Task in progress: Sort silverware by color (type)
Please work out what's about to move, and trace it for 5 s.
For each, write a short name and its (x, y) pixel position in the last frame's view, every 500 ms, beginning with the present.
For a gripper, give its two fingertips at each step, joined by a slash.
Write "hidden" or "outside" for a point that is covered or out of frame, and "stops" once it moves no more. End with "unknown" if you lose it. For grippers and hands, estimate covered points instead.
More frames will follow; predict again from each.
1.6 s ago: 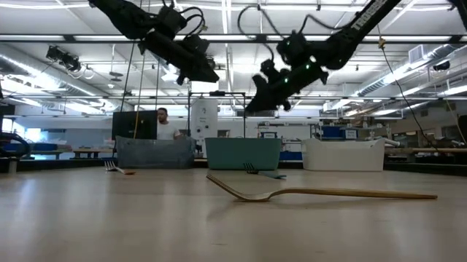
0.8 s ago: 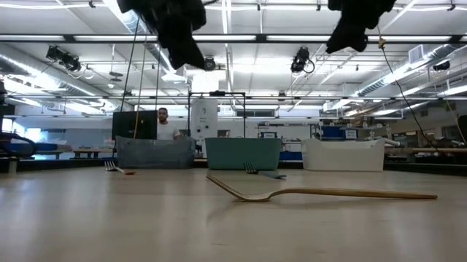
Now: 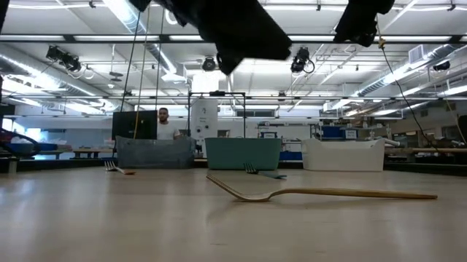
gold fork: (318, 191) (318, 191) (318, 191) (318, 191) (316, 190) (284, 141) (266, 81) (267, 54) (263, 58) (258, 62) (262, 70)
robot's left gripper: (285, 55)/(286, 47) (280, 151)/(281, 147) (281, 163)/(283, 160) (278, 191)/(280, 190) (266, 227)/(267, 228) (272, 162)/(273, 161) (273, 74)/(273, 74) (268, 53)/(269, 53) (261, 59)/(262, 59) (257, 62)/(258, 62) (254, 64)/(255, 64)
robot's right gripper: (339, 33)/(338, 42) (339, 33)/(338, 42) (338, 36)/(336, 44) (338, 37)/(336, 45) (336, 37)/(335, 45) (328, 26)/(328, 35) (320, 2)/(320, 11) (282, 26)/(285, 31) (267, 46)/(272, 51) (263, 58)/(268, 63) (263, 55)/(264, 56)

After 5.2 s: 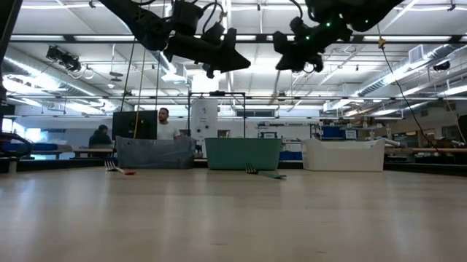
gold fork: (277, 82) (313, 108) (346, 122) hidden hidden hidden hidden hidden hidden hidden hidden
red-handled fork: (120, 170) (120, 170) (120, 170) (120, 170) (120, 170) (120, 170) (120, 170) (120, 170) (122, 168) (132, 159) (143, 151)
robot's left gripper: (249, 65)/(250, 64) (227, 74)/(229, 71) (223, 80)/(226, 77) (221, 85)/(224, 83) (201, 93)/(203, 91) (157, 113)/(160, 111) (109, 154)/(116, 155) (115, 157)/(123, 157) (114, 161)/(121, 161) (114, 170)/(119, 170) (116, 173)/(116, 173)
robot's right gripper: (274, 65)/(275, 66) (305, 100)/(306, 100) (332, 114)/(333, 113) (333, 114)/(336, 113) (323, 110)/(327, 110) (318, 103)/(322, 104) (323, 105)/(326, 106) (321, 102)/(323, 104) stops

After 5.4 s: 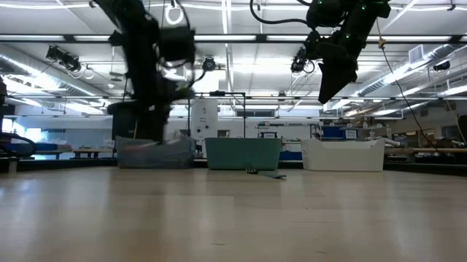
red-handled fork: (152, 144) (218, 86) (228, 97) (237, 121) hidden hidden hidden hidden hidden hidden hidden
robot's left gripper: (157, 145)/(158, 145) (226, 70)/(226, 70) (232, 92)/(232, 92) (240, 118)/(240, 119) (238, 125)/(239, 125) (243, 112)/(244, 112) (239, 89)/(242, 88) (251, 100)/(255, 98) (258, 147)/(262, 145) (251, 163)/(255, 162) (252, 167)/(256, 165)
robot's right gripper: (321, 101)/(323, 103) (310, 97)/(313, 98) (308, 96)/(311, 98) (308, 96)/(311, 98) (307, 96)/(311, 98) (307, 94)/(311, 97) (324, 96)/(329, 100) (329, 93)/(334, 98) stops

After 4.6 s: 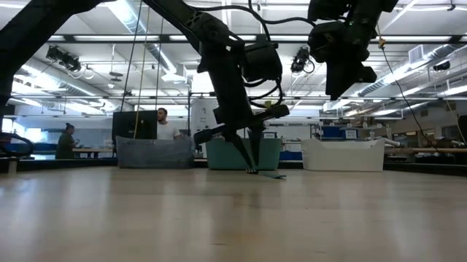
dark fork with teal handle: (264, 172) (264, 172) (264, 172) (238, 145) (212, 119) (182, 92) (163, 112) (160, 130) hidden hidden hidden
robot's left gripper: (251, 165)/(256, 164) (252, 167)/(256, 165) (252, 176)/(256, 174) (226, 180)/(226, 180) (221, 139)/(221, 139) (188, 93)/(188, 93) (170, 111)/(170, 111) (171, 131)/(171, 131) (169, 140)/(169, 140) (178, 127)/(180, 125) (175, 106)/(176, 104)
robot's right gripper: (329, 94)/(334, 99) (328, 95)/(333, 99) (327, 94)/(331, 99) (326, 94)/(331, 99) (326, 94)/(331, 99) (326, 94)/(330, 99) (327, 99)/(331, 102) (327, 104)/(332, 106) (329, 107)/(334, 109) stops

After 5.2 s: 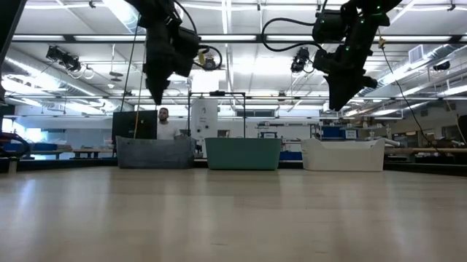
pink-handled fork: hidden hidden hidden hidden hidden hidden hidden (408, 182) (321, 156) (298, 166) (280, 173)
robot's left gripper: (158, 104)/(158, 102) (148, 84)/(148, 81) (151, 72)/(152, 68) (148, 59)/(148, 54) (134, 53)/(133, 48) (126, 43)/(125, 37) (132, 46)/(131, 41) (147, 49)/(148, 45) (149, 53)/(149, 50) (151, 63)/(151, 61) (171, 68)/(173, 67)
robot's right gripper: (331, 109)/(336, 110) (327, 106)/(332, 108) (330, 93)/(332, 97) (430, 69)/(424, 79) outside outside outside outside (330, 112)/(330, 112) (301, 124)/(302, 125) (274, 121)/(274, 123)

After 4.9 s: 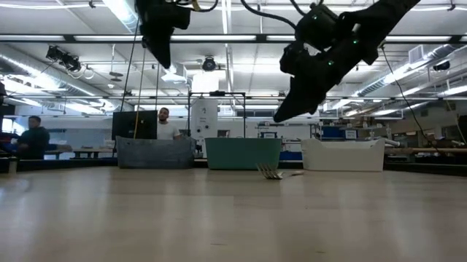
pink-handled fork: (280, 173) (280, 173) (280, 173) (279, 173) (275, 173) (271, 172) stops
robot's left gripper: (166, 68)/(168, 67) (177, 67)/(179, 65) (176, 67)/(179, 65) (177, 67)/(180, 65) (180, 67)/(183, 65) (180, 67)/(183, 65) (176, 69)/(180, 68) stops
robot's right gripper: (276, 118)/(276, 120) (272, 124)/(269, 127) (288, 155)/(283, 155) (291, 168)/(286, 167) (290, 177)/(284, 175) (283, 175)/(283, 175) (271, 146)/(271, 146) (271, 145)/(269, 145) (270, 151)/(268, 151) (270, 167)/(268, 166) (269, 181)/(268, 180)

